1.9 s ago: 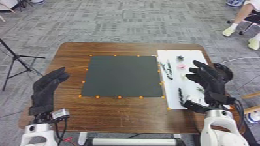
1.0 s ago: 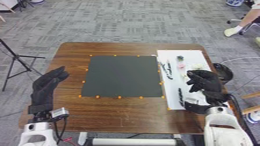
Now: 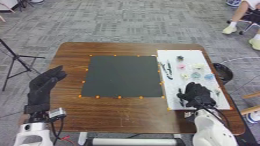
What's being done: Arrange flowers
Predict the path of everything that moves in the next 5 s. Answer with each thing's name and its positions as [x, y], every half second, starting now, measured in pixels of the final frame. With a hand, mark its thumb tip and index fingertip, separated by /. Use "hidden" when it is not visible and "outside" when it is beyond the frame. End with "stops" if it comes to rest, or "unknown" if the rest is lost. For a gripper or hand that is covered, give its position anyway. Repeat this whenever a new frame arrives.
dark green narrow leafy stem: [181, 97] [176, 97] [171, 96] [161, 93] [132, 83] [112, 84] [106, 94] stops
left hand: [55, 79]/[63, 67] [43, 75]/[52, 62] [31, 72]/[42, 58] [22, 69]/[34, 54] outside [0, 69]/[5, 56] [11, 31]/[35, 15] [14, 16]/[43, 1] [10, 16]/[37, 0] stops
right hand: [178, 95]/[186, 90] [173, 95]/[180, 91] [169, 95]/[174, 91] [160, 93]/[164, 89] [134, 85]/[137, 81] [115, 87]/[118, 83] [106, 94]/[110, 89] [102, 95]/[106, 90] [102, 94]/[104, 85] [102, 97]/[106, 100] [99, 94]/[104, 99]

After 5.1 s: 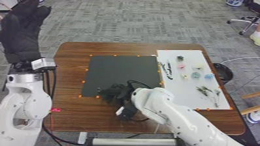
dark green narrow leafy stem: [104, 95] [105, 94] [107, 93] [109, 92] [109, 92] [109, 92] [106, 92] [104, 92] [104, 92] [100, 92] [98, 90]
left hand: [11, 15]/[38, 0] [14, 14]/[41, 0] [16, 14]/[43, 0] [16, 15]/[43, 0] [15, 17]/[42, 0] [15, 17]/[42, 0] [15, 17]/[41, 0] [16, 17]/[43, 0] [15, 18]/[41, 0] [16, 18]/[43, 0] [18, 18]/[44, 0]
right hand: [99, 93]/[103, 98] [94, 91]/[99, 95] [92, 86]/[99, 91] [99, 81]/[104, 87] [111, 79]/[113, 88] [110, 84]/[111, 92] [101, 82]/[104, 90] [100, 80]/[101, 88] [103, 89]/[106, 96] [98, 88]/[102, 95] [95, 85]/[100, 94]

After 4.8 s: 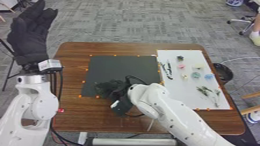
left hand: [17, 18]/[43, 0] [19, 18]/[44, 0] [15, 18]/[41, 0] [17, 22]/[40, 5] [19, 21]/[44, 4] [21, 21]/[45, 4] [21, 21]/[45, 4] [22, 21]/[45, 4] [16, 27]/[39, 10] [11, 33]/[33, 17] [10, 39]/[31, 23]
right hand: [96, 85]/[100, 94] [94, 84]/[98, 93] [87, 77]/[89, 82] [83, 88]/[87, 86] [86, 92]/[87, 87] [85, 88]/[88, 84] [85, 88]/[89, 83] [85, 87]/[89, 82] [131, 76]/[136, 70] [178, 65]/[184, 59] [206, 67]/[212, 62]

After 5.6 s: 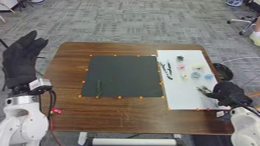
branching green sprig: [209, 95] [210, 96] [208, 91] [207, 90] [210, 90] [212, 90] [186, 67] [143, 67] [131, 68] [122, 76] [119, 88]
left hand: [16, 45]/[35, 31] [30, 70]/[47, 58] [26, 79]/[43, 67] [23, 87]/[40, 74] [25, 86]/[42, 74] [27, 86]/[44, 74] [25, 86]/[42, 73] [25, 86]/[42, 73] [27, 85]/[44, 73] [29, 84]/[45, 72] [30, 84]/[46, 71]
right hand: [205, 94]/[213, 90] [207, 99]/[211, 93] [202, 97]/[207, 93] [201, 93]/[210, 88] [205, 94]/[211, 89] [208, 94]/[213, 90] [189, 72]/[191, 67] [145, 69]/[145, 62] [134, 70]/[132, 62] [125, 77]/[123, 68] [122, 83]/[121, 73]

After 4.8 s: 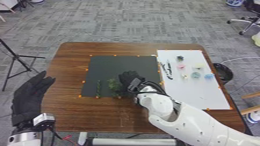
left hand: [29, 84]/[45, 71] [30, 84]/[46, 71] [31, 84]/[47, 72] [31, 84]/[47, 72] [31, 84]/[48, 71] [33, 83]/[49, 70] [34, 82]/[51, 70] [35, 82]/[52, 70] stops
right hand: [123, 86]/[119, 77] [121, 80]/[123, 68] [123, 76]/[131, 69] [131, 84]/[140, 79] [126, 91]/[134, 86] [119, 92]/[127, 86] [117, 82]/[123, 78] [108, 86]/[111, 80] [108, 89]/[112, 82] [111, 83]/[116, 77] [122, 77]/[127, 72]

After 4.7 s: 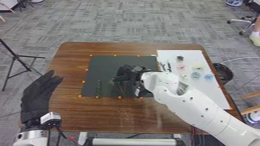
dark green long-leaved sprig: [167, 70] [167, 70] [167, 70] [167, 70] [167, 70] [167, 70] [166, 70] [166, 70] [162, 65] [151, 70] [143, 78]
right hand: [113, 79]/[117, 75] [128, 75]/[134, 70] [143, 70]/[150, 65] [158, 65]/[166, 60] [160, 68]/[167, 62] [160, 72]/[167, 66] [164, 75]/[166, 68] [165, 74]/[165, 68] [160, 66]/[161, 60] [149, 72]/[149, 66] [142, 80]/[142, 74]

